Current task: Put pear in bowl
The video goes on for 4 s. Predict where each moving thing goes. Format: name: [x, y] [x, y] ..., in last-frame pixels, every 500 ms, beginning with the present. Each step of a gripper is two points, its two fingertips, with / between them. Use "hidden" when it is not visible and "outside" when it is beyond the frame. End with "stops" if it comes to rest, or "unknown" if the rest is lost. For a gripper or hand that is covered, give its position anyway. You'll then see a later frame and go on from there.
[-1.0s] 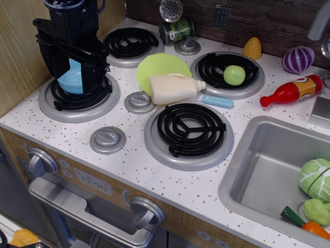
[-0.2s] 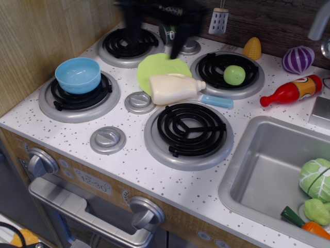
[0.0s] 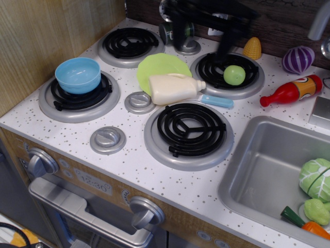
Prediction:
green toy pear: [234, 75] [234, 75] [234, 75] [237, 73] [233, 71] [233, 71] [228, 70] [193, 58] [119, 42]
black gripper: [178, 49]/[219, 61] [202, 57]/[239, 68] [226, 66]/[259, 75] [222, 74]/[255, 82] [214, 75]/[246, 83] [216, 75]/[246, 83] [213, 72]/[244, 81] [178, 60]/[205, 72] [104, 45]/[130, 57]

